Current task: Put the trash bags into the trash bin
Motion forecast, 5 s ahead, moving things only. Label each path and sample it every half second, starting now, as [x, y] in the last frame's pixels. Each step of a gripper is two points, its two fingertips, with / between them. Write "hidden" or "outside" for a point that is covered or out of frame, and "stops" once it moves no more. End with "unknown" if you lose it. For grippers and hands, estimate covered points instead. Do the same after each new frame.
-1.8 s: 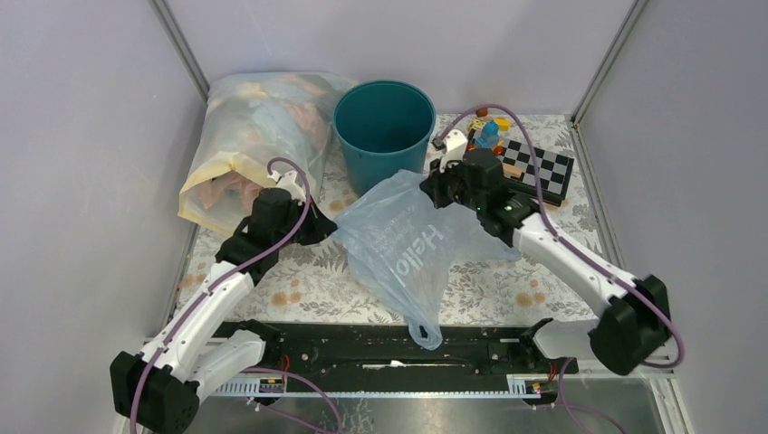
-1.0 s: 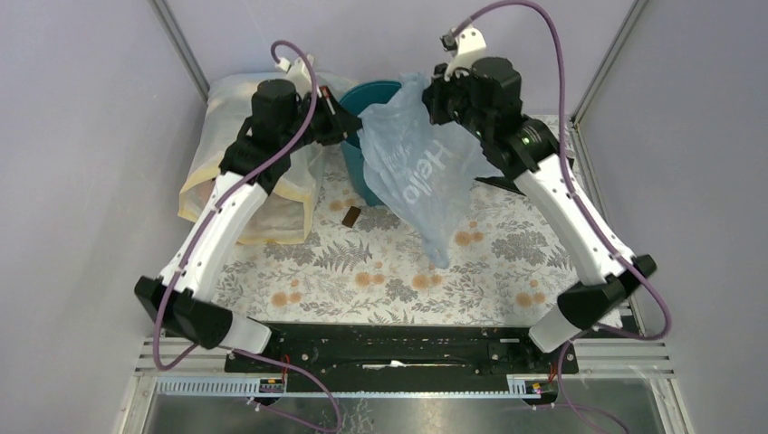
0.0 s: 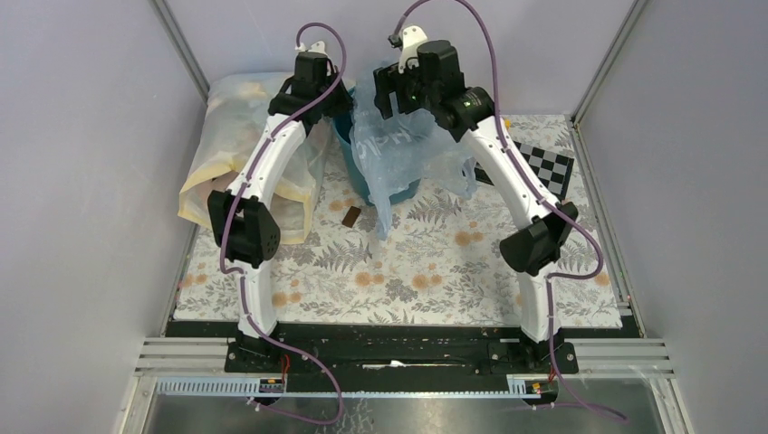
light blue plastic trash bag: [402, 149] [399, 156] [402, 161] [402, 152] [408, 168] [425, 199] [430, 214] [429, 223] stops
teal trash bin: [382, 138] [383, 138] [383, 138] [385, 138] [395, 155] [413, 178] [418, 188] stops
robot's left gripper: [352, 102]/[353, 102] [333, 89]/[349, 82] [323, 104]/[348, 94] [336, 122]/[344, 118] [345, 129]/[345, 129] [376, 153]/[377, 153] [368, 146]/[385, 144] [344, 169]/[376, 169] [353, 219]/[375, 231] [351, 249]/[366, 263] [363, 268]/[363, 268]
robot's right gripper: [376, 102]/[404, 89] [384, 121]/[392, 118] [381, 142]/[403, 133] [385, 112]/[419, 99] [411, 129]/[448, 117] [430, 146]/[455, 138] [423, 154]/[423, 154] [421, 173]/[421, 173] [423, 183]/[423, 183] [421, 184]/[421, 184] [420, 178]/[422, 177]

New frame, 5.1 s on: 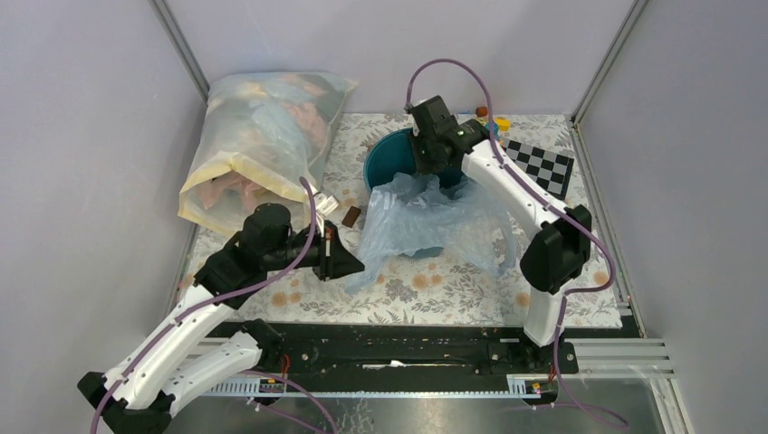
light blue plastic trash bag: [430, 222] [433, 216] [424, 205] [417, 201] [414, 196] [415, 198] [411, 200] [407, 197] [393, 197] stops
robot's left gripper: [365, 266]/[365, 266] [375, 227]/[375, 227] [376, 162]/[376, 162] [371, 148]/[371, 148] [365, 149]/[365, 149] [360, 153]/[360, 153] [357, 155]/[357, 155] [354, 157]/[354, 157] [336, 169]/[336, 169] [329, 185]/[329, 185] [319, 188]/[333, 186]
robot's right gripper: [418, 171]/[422, 170] [418, 150]/[448, 134] [404, 191]/[426, 159] [400, 195]/[426, 162] [429, 169]/[462, 149] [471, 164]/[517, 154] [422, 204]/[459, 187] [418, 202]/[459, 188] [452, 192]/[487, 184] [476, 190]/[511, 185] [468, 196]/[502, 189]

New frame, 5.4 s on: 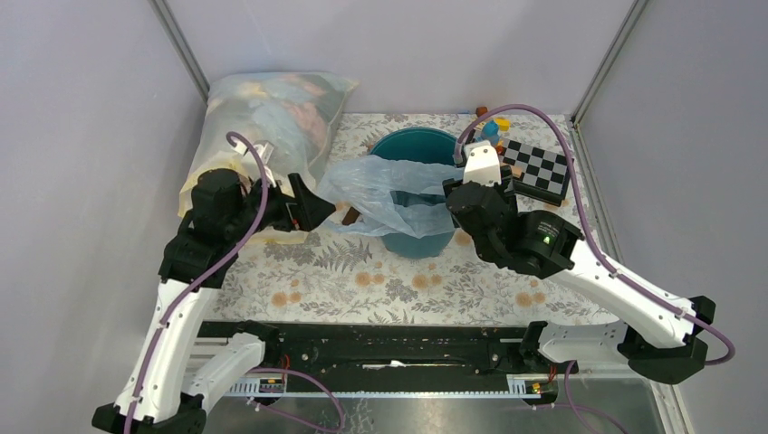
light blue plastic trash bag: [392, 197] [392, 197] [405, 192] [415, 185] stops
robot's left gripper: [308, 203]/[335, 205] [322, 213]/[333, 212] [326, 199]/[326, 199] [334, 182]/[334, 182] [349, 175]/[349, 175] [361, 183]/[361, 183] [364, 186]/[364, 186] [359, 198]/[359, 198] [359, 190]/[359, 190] [358, 190]/[359, 190] [358, 198]/[358, 198]
robot's right gripper: [462, 197]/[495, 189] [473, 194]/[492, 189] [498, 169]/[498, 169] [494, 148]/[497, 148] [482, 139]/[483, 139] [464, 152]/[464, 152] [461, 172]/[461, 172] [464, 178]/[465, 178] [468, 193]/[482, 196] [478, 172]/[504, 178] [477, 202]/[491, 206]

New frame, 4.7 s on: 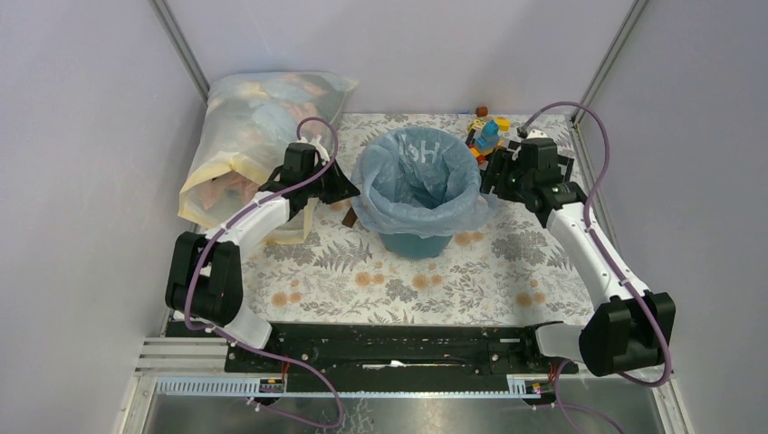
robot's left gripper: [358, 191]/[359, 191] [360, 204]/[360, 204] [366, 211]/[366, 211] [363, 216]/[368, 214] [360, 209]/[366, 207] [359, 212]/[366, 210] [359, 215]/[366, 212] [361, 215]/[368, 213] stops
robot's right gripper: [480, 183]/[504, 188] [472, 209]/[482, 212] [463, 213]/[472, 216] [459, 207]/[478, 215] [482, 188]/[511, 200] [505, 143]/[505, 143] [426, 171]/[426, 171] [424, 198]/[424, 198] [423, 215]/[423, 215] [422, 226]/[422, 226] [422, 237]/[422, 237]

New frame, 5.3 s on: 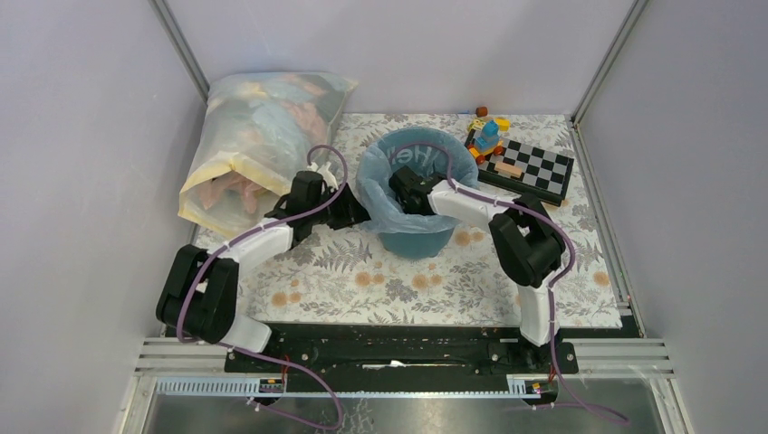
robot's left gripper: [364, 219]/[372, 216] [361, 207]/[370, 204] [364, 217]/[367, 216] [362, 219]/[368, 217] [357, 214]/[366, 211] [357, 218]/[367, 215] [348, 216]/[360, 213] [316, 194]/[344, 188] [312, 223]/[339, 217] [316, 222]/[343, 215] [312, 213]/[341, 208]
robot's right gripper: [421, 243]/[421, 243] [420, 245]/[420, 245] [420, 244]/[420, 244] [420, 244]/[420, 244] [420, 236]/[420, 236] [419, 227]/[419, 227] [421, 179]/[426, 177] [446, 174]/[487, 165] [493, 203]/[532, 208] [478, 182]/[518, 184] [509, 198]/[548, 209]

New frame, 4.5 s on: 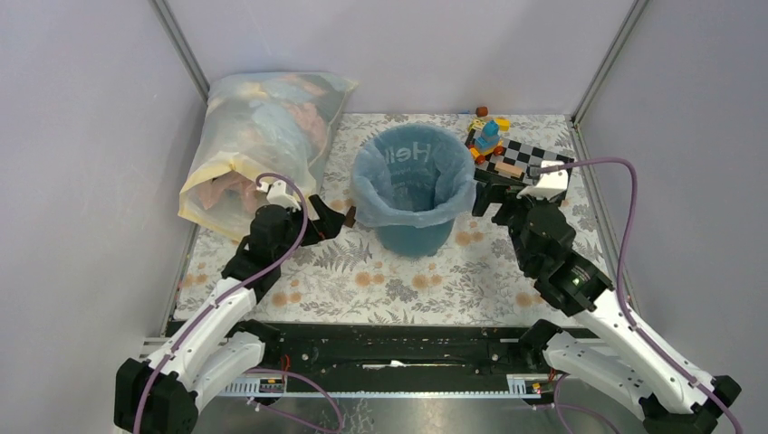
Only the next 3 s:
robot's left gripper: [315, 222]/[343, 215] [312, 213]/[341, 208] [307, 209]/[337, 205] [298, 210]/[330, 210] [277, 213]/[309, 213] [270, 210]/[302, 208] [270, 207]/[302, 206]
robot's right gripper: [479, 182]/[520, 185] [511, 198]/[550, 210] [501, 226]/[536, 231] [505, 220]/[538, 225] [507, 212]/[540, 217] stops

